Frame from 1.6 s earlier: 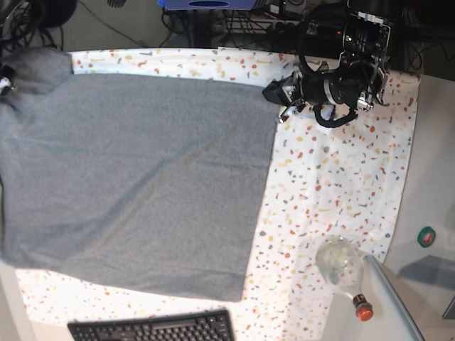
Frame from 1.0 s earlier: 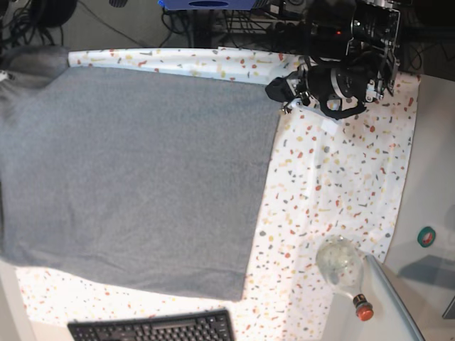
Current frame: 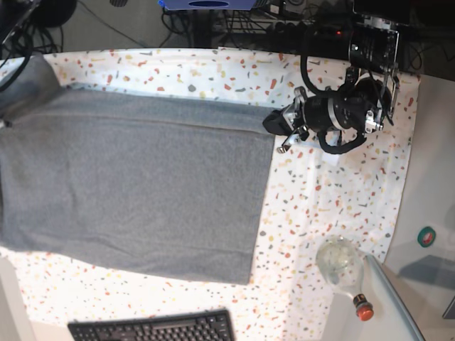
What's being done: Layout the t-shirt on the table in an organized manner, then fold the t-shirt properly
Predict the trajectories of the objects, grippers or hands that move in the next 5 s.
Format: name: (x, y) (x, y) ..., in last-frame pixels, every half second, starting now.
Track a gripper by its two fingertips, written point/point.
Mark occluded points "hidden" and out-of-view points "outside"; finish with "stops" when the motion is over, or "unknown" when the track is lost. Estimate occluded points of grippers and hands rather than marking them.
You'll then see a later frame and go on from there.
grey t-shirt: (127, 179) (127, 183) (127, 187) stops
robot's left gripper: (272, 130)/(271, 131) (275, 137)/(274, 138) (272, 143)/(271, 144) (279, 145)/(268, 157) (311, 132)/(301, 164) (327, 86)/(311, 114) (323, 78)/(318, 85) (316, 73)/(316, 73) (309, 78)/(309, 78) (296, 72)/(269, 93) (289, 72)/(259, 89)
robot's right gripper: outside outside outside outside (12, 118)/outside (23, 105)/(9, 96) (20, 100)/(13, 95) (5, 119)/(5, 118) outside outside outside

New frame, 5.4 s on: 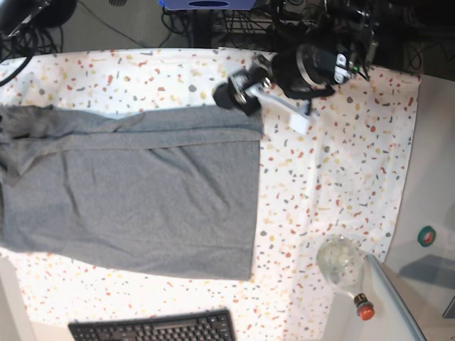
grey t-shirt: (124, 188) (124, 188) (124, 188) (124, 188) (124, 188) (124, 188) (126, 186) (130, 183) (130, 183) (129, 206) (126, 269)
robot's left gripper: (261, 85)/(234, 106) (285, 85)/(260, 107) (300, 94)/(268, 105) (295, 100)/(258, 102) (278, 109)/(246, 118) (264, 115)/(235, 121) (251, 106)/(249, 106) (270, 108)/(269, 109) (275, 115)/(273, 116) (279, 211)/(278, 211) outside

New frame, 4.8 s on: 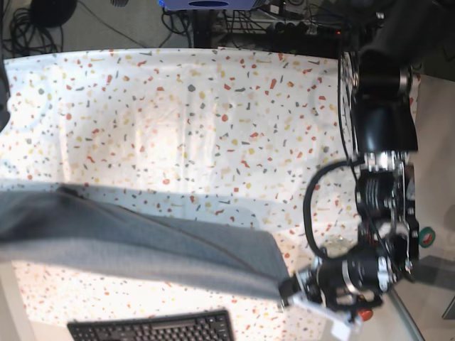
grey t-shirt: (129, 240) (121, 313) (124, 302) (139, 234) (151, 178) (156, 170) (161, 161) (160, 158) stops
robot's left gripper: (286, 293)/(284, 293) outside (300, 326)/(299, 327) (311, 153)/(310, 154) (324, 106)/(323, 107) (327, 94)/(325, 95) (335, 84)/(334, 85) (358, 78)/(344, 91) (385, 76)/(366, 98) (333, 125)/(333, 125) (314, 120)/(314, 120)

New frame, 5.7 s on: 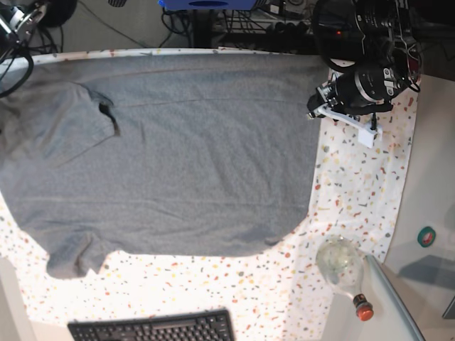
robot's left gripper: (315, 115)/(315, 115) (315, 118)/(315, 118) (317, 119)/(317, 119) (322, 136)/(322, 136) (322, 134)/(322, 134) (322, 137)/(322, 137) (322, 138)/(322, 139) (323, 137)/(323, 137) (322, 129)/(321, 129) (321, 128)/(321, 128) (321, 125)/(321, 125)
robot's right gripper: outside outside outside (2, 175)/outside outside outside (18, 151)/(17, 150) outside (20, 210)/outside (26, 197)/(4, 182) (22, 194)/(21, 193)

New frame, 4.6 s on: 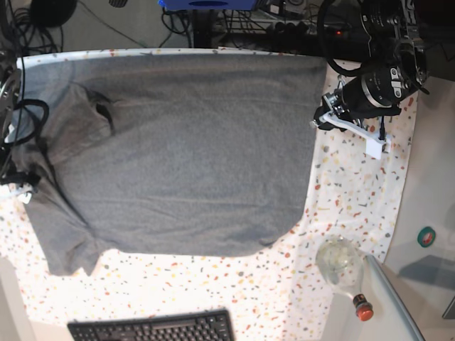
robot's left gripper: (321, 128)/(321, 128) (325, 125)/(325, 125) (335, 127)/(335, 127) (336, 126)/(335, 126) (335, 125)/(335, 125) (336, 123)/(335, 123) (336, 123)/(335, 123) (336, 127)/(336, 127) (355, 166)/(332, 188) (321, 180)/(296, 201) (315, 186)/(310, 189)
robot's right gripper: (26, 195)/(5, 180) (22, 199)/(21, 198) (27, 192)/(26, 191) (24, 178)/(16, 172) (29, 212)/(14, 197) (34, 193)/(17, 179) (32, 190)/(31, 190) (25, 215)/(24, 215) (24, 222)/(24, 221) stops

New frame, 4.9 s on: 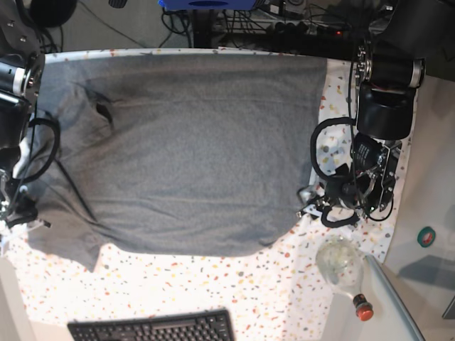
grey t-shirt: (167, 155) (167, 155) (167, 155) (167, 155) (167, 155) (167, 155) (164, 151) (161, 147) (159, 142) (158, 139) (158, 139)
robot's left gripper: (318, 185)/(300, 196) (317, 184)/(317, 184) (331, 178)/(331, 178) (341, 189)/(310, 206) (319, 186)/(286, 196) (296, 186)/(295, 186) (304, 180)/(303, 180) (286, 147)/(285, 147) (278, 109)/(277, 109) (280, 122)/(279, 122) (318, 132)/(288, 136)
robot's right gripper: (24, 222)/(23, 222) (23, 222)/(23, 222) (23, 222)/(23, 222) (24, 221)/(24, 221) (24, 218)/(23, 217) (24, 212)/(24, 212) stops

